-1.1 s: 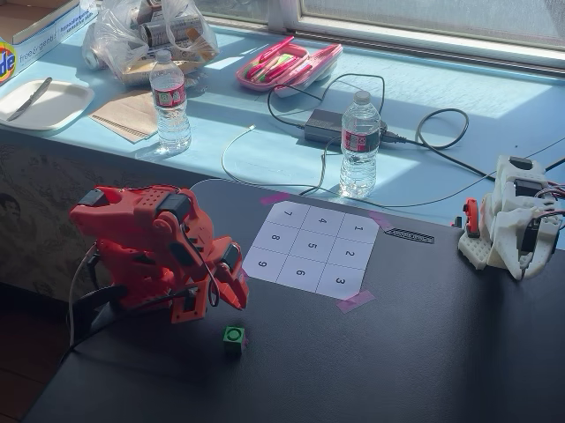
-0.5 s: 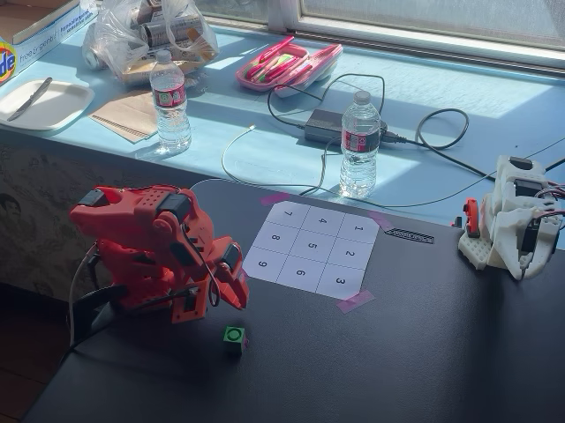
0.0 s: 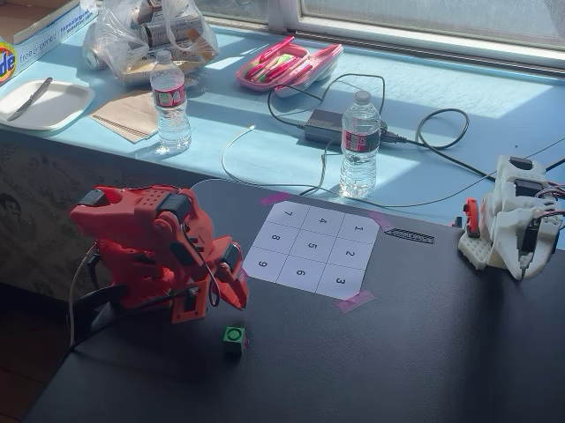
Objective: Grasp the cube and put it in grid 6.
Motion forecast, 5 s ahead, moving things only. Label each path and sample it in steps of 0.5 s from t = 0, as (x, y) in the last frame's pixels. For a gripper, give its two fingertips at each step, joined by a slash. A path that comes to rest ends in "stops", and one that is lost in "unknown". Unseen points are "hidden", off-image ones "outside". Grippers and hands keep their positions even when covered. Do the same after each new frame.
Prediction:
green cube: (234, 340) (234, 340) (234, 340) (234, 340) (234, 340) (234, 340) (234, 340) (234, 340) (258, 314) (281, 288) (305, 263)
gripper: (235, 307)/(235, 307) (233, 307)/(233, 307) (269, 291)/(290, 296) (243, 305)/(252, 331) (225, 316)/(226, 348) (223, 326)/(223, 360) (228, 328)/(229, 359) (231, 334)/(232, 350) (240, 333)/(242, 343) (289, 265)/(300, 264) (295, 269)/(304, 267)

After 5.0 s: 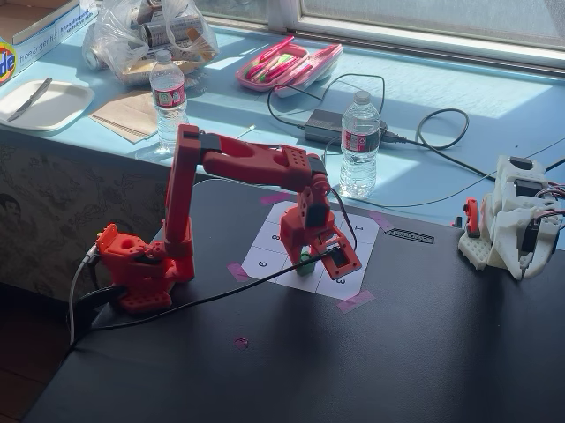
gripper: (295, 269)/(304, 267) (286, 267)/(306, 263) (317, 252)/(359, 235) (292, 257)/(300, 247) (239, 301)/(240, 301) (225, 310)/(226, 310) stops

